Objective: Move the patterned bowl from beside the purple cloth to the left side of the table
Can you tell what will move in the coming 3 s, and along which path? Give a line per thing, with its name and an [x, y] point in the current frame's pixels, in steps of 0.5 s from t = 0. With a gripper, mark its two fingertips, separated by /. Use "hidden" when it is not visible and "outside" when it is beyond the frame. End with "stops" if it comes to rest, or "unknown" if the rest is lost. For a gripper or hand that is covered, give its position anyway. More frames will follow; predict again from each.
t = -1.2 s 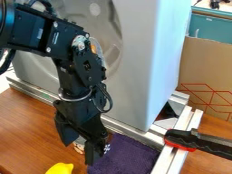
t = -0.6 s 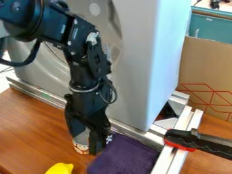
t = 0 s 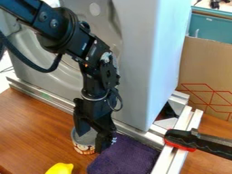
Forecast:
patterned bowl: [86, 139] [86, 139] [83, 138] [62, 132] [45, 125] [30, 119] [27, 118]
black robot gripper: [80, 136]/[99, 153] [82, 136]/[100, 152] [74, 139]/[91, 152] [52, 133]/[70, 144] [31, 126]/[49, 136] [12, 120]/[31, 129] [0, 115]/[20, 125]

